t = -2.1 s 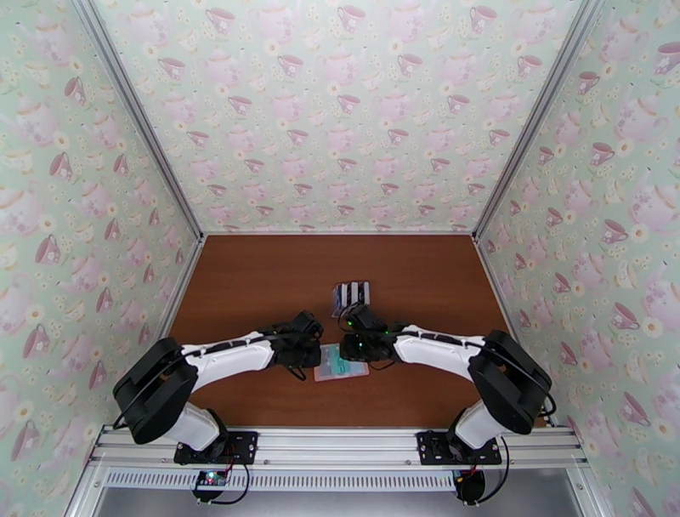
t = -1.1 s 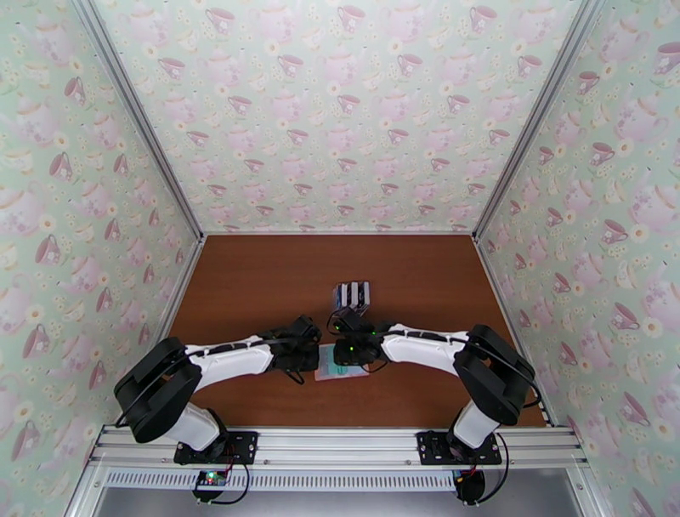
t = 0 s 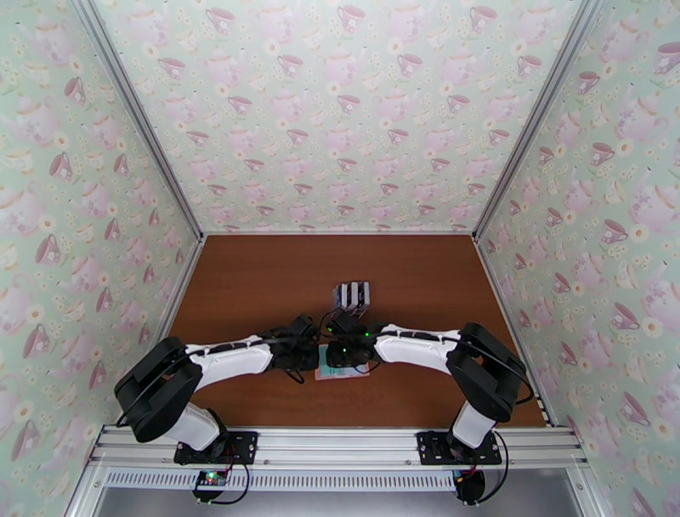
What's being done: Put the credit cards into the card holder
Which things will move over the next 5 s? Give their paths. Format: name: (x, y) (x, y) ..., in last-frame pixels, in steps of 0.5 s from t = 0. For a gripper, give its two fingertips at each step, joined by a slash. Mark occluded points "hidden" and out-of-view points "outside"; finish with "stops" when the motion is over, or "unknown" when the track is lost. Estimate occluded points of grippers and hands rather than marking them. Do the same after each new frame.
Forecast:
left gripper: (318, 363)/(318, 358) (318, 356)/(318, 352) (319, 360)/(319, 356) (321, 363)/(321, 359) (322, 366)/(322, 361) (321, 367)/(321, 363) (323, 368)/(323, 363) (326, 369)/(326, 363) stops
right gripper: (329, 360)/(331, 362) (328, 360)/(330, 362) (340, 354)/(342, 356) (348, 350)/(351, 352) (349, 350)/(351, 353) (350, 352)/(352, 354) (349, 354)/(351, 356) (343, 355)/(345, 357) (337, 355)/(341, 357) (333, 355)/(338, 357) (330, 351)/(337, 354)

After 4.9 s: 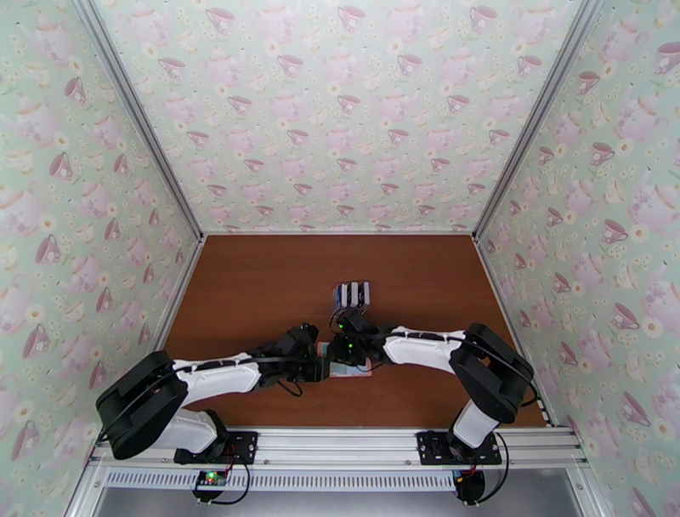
right gripper: (329, 354)/(336, 357) (334, 338)/(341, 343) (348, 348)/(352, 351) (347, 344)/(350, 345) (350, 344)/(353, 346) (351, 346)/(354, 347) (351, 346)/(354, 347) (350, 346)/(353, 347) (343, 348)/(346, 350) stops

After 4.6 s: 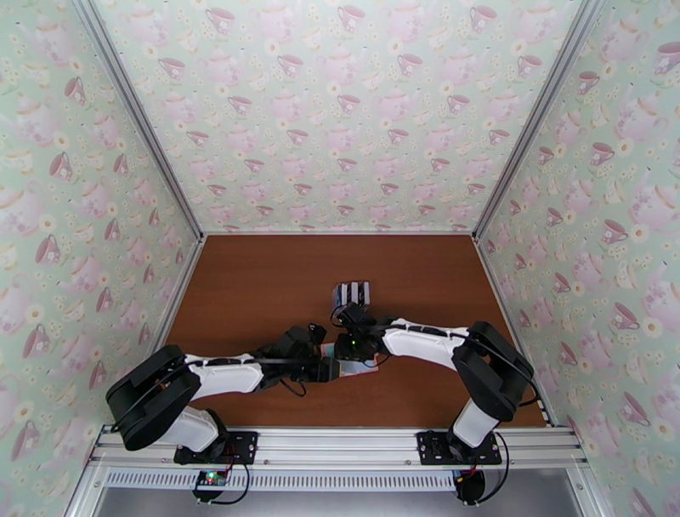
left gripper: (340, 372)/(340, 365) (334, 371)/(334, 364) (327, 369)/(327, 364) (322, 367)/(322, 363) (323, 367)/(323, 363) (323, 362)/(323, 357) (323, 344)/(323, 339) (328, 319)/(328, 314) (336, 307)/(336, 302) stops
right gripper: (336, 352)/(340, 354) (339, 346)/(344, 349) (342, 339)/(348, 344) (336, 348)/(343, 353) (334, 356)/(341, 361) (333, 355)/(340, 360) (336, 331)/(344, 334) (348, 303)/(356, 305) (357, 290)/(364, 292) stops

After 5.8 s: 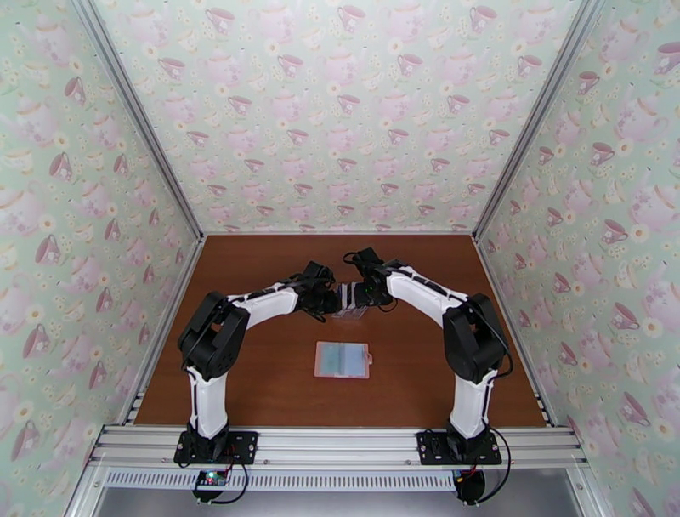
right gripper: (357, 298)/(364, 299) (357, 296)/(364, 297) (357, 296)/(364, 297) (355, 287)/(364, 288) (356, 288)/(364, 289) (357, 286)/(365, 287) (358, 284)/(367, 285) (360, 287)/(368, 288) stops

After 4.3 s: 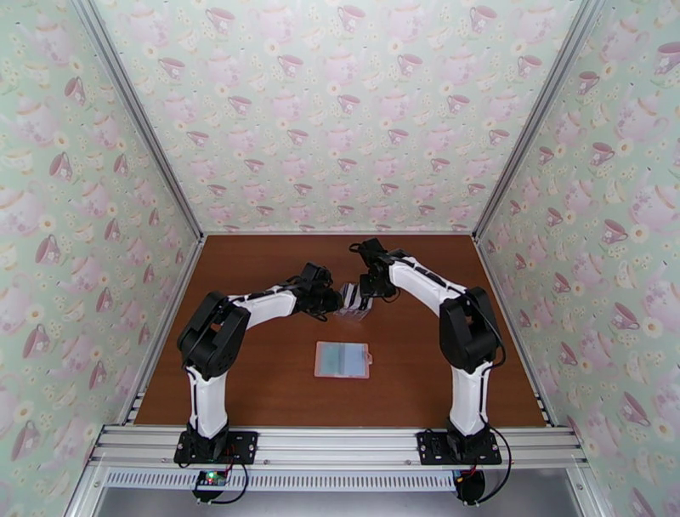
left gripper: (341, 305)/(341, 301) (341, 305)/(341, 301) (342, 305)/(342, 301) (342, 305)/(342, 301) (342, 305)/(342, 301) (344, 307)/(344, 303) (345, 308)/(345, 304) (346, 308)/(346, 304) (345, 306)/(345, 301) (339, 308)/(339, 304) (331, 322)/(331, 317)
right gripper: (361, 293)/(369, 294) (361, 290)/(368, 292) (361, 288)/(368, 290) (360, 286)/(367, 288) (357, 285)/(366, 287) (357, 291)/(366, 293) (360, 294)/(367, 296) (363, 294)/(367, 295) (366, 288)/(370, 290) (368, 291)/(371, 293) (365, 306)/(367, 309)

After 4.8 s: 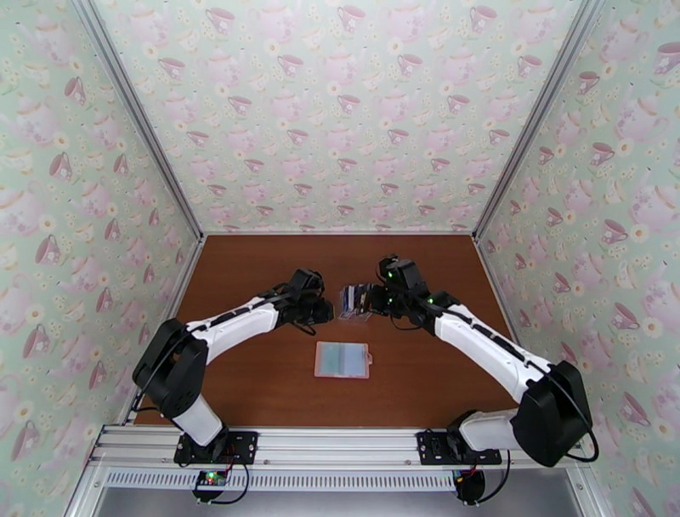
black credit card: (364, 298) (357, 316) (350, 334) (344, 349) (343, 356) stops
left gripper: (331, 316)/(331, 312) (330, 330)/(330, 326) (329, 344)/(329, 339) (327, 355)/(327, 350) stops
right gripper: (368, 299)/(370, 301) (361, 317)/(362, 320) (354, 336)/(355, 339) (348, 351)/(349, 354) stops

